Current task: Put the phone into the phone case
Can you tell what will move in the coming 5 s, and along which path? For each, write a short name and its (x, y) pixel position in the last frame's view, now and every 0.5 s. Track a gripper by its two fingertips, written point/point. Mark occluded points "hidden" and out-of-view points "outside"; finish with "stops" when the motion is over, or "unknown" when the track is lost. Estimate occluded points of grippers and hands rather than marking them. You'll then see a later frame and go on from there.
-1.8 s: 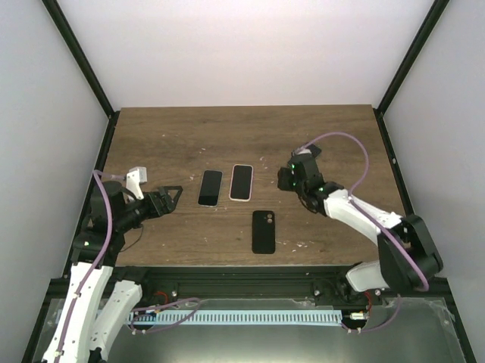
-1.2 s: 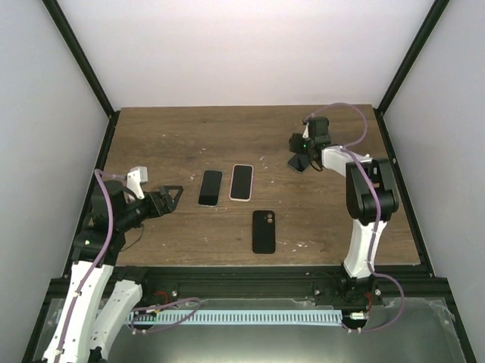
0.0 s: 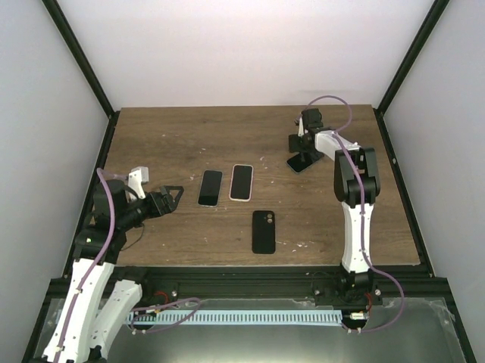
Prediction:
black phone with teal edge: (305, 160) (305, 173) (302, 186) (297, 194) (290, 197) (290, 197) (289, 197) (288, 199) (288, 212) (267, 222) (264, 229)
robot's left gripper: (162, 194)/(182, 189) (162, 194)/(183, 188) (163, 194)/(183, 189) (165, 195)/(185, 190) (172, 200)/(190, 194) (174, 199)/(191, 193) (175, 201)/(191, 194) stops
robot's right gripper: (291, 147)/(305, 146) (294, 163)/(308, 163) (293, 177)/(310, 178) (288, 190)/(305, 191) (279, 196)/(299, 192) (277, 199)/(300, 192) (275, 202)/(295, 191) (275, 201)/(294, 194) (279, 210)/(300, 209) (256, 216)/(277, 220) (254, 222)/(273, 228)

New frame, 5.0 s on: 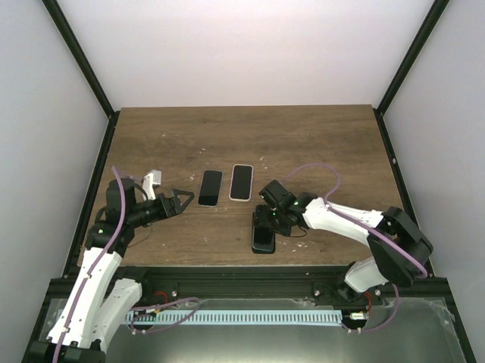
robot's left gripper: (178, 200)/(193, 195) (178, 201)/(193, 195) (180, 202)/(195, 195) (194, 209)/(206, 203) (220, 221)/(229, 217) (227, 219)/(234, 216) (241, 230)/(245, 229) (254, 235)/(255, 234) (251, 234)/(257, 233) (247, 231)/(254, 229) (250, 232)/(251, 232)
robot's right gripper: (254, 222)/(273, 228) (254, 224)/(274, 230) (252, 224)/(276, 228) (262, 219)/(283, 222) (269, 225)/(279, 227) (266, 224)/(273, 225) (270, 231)/(276, 233) (268, 233)/(273, 234) (268, 230)/(272, 232) (271, 230)/(276, 232) (267, 227)/(271, 229)

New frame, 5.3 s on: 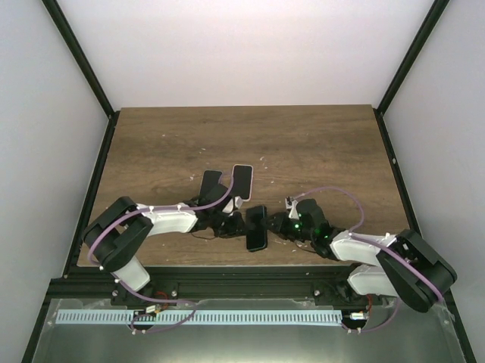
black phone with teal edge: (256, 228) (258, 228) (251, 223) (246, 219) (242, 216) (240, 218) (240, 213) (240, 214) (242, 205) (242, 196) (241, 191)
black phone case: (257, 229) (258, 229) (251, 224) (246, 220) (243, 217) (240, 219) (240, 214) (240, 215) (242, 206) (242, 196) (241, 191)
robot's left gripper: (247, 233)/(249, 233) (249, 234)/(251, 234) (236, 213)/(243, 210) (216, 193)/(223, 190) (225, 194)/(226, 192) (228, 193)/(228, 192) (228, 196)/(228, 192) (228, 195)/(228, 195) (228, 198)/(229, 196) (227, 210)/(228, 207) (228, 210)/(228, 209)
robot's right gripper: (261, 222)/(265, 224) (260, 226)/(264, 228) (257, 226)/(258, 226) (251, 212)/(251, 212) (250, 215)/(249, 215) (247, 217)/(246, 216) (247, 212)/(246, 212) (247, 211)/(246, 211) (247, 205)/(246, 206) (249, 189)/(249, 189) (247, 188)/(246, 189)

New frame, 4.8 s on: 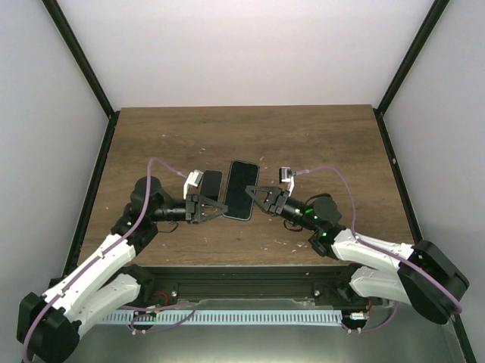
black phone with teal edge: (241, 191) (239, 200) (237, 215) (237, 221) (236, 224) (239, 217) (243, 207) (241, 210) (239, 207) (239, 197) (239, 195)
black phone case: (241, 191) (239, 200) (237, 215) (237, 222) (236, 224) (239, 217) (243, 207) (241, 210) (239, 207) (239, 197) (239, 195)
robot's left gripper: (227, 210)/(228, 209) (226, 211)/(228, 208) (232, 202)/(232, 202) (232, 205)/(232, 205) (231, 210)/(231, 210) (230, 209)/(232, 209) (228, 218)/(228, 218) (229, 217)/(231, 216) (233, 212)/(233, 212) (231, 199)/(232, 199) (231, 199)/(232, 198)
robot's right gripper: (247, 188)/(246, 189) (243, 197)/(243, 197) (243, 214)/(243, 214) (246, 208)/(247, 207) (243, 200)/(244, 199) (248, 193)/(249, 193) (259, 182)/(259, 182) (256, 186)/(256, 186) (247, 192)/(249, 193) (246, 212)/(249, 213) (250, 216)/(250, 216)

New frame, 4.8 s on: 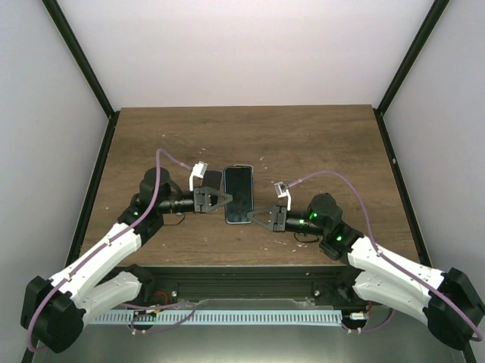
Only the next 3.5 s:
black phone with teal edge: (239, 195) (241, 196) (249, 197) (266, 194) (276, 189) stops
black phone case: (239, 195) (241, 196) (249, 197) (266, 194) (276, 189) stops
robot's left gripper: (231, 198)/(232, 197) (231, 199)/(232, 199) (222, 196)/(231, 196) (205, 198)/(223, 198) (198, 199)/(218, 201) (197, 200)/(218, 201) (187, 192)/(210, 188) (173, 177)/(198, 173)
robot's right gripper: (248, 215)/(249, 216) (250, 215)/(250, 216) (258, 216)/(258, 216) (271, 210)/(272, 210) (280, 202)/(281, 202) (276, 197)/(284, 203) (281, 188)/(299, 197) (297, 178)/(316, 181)

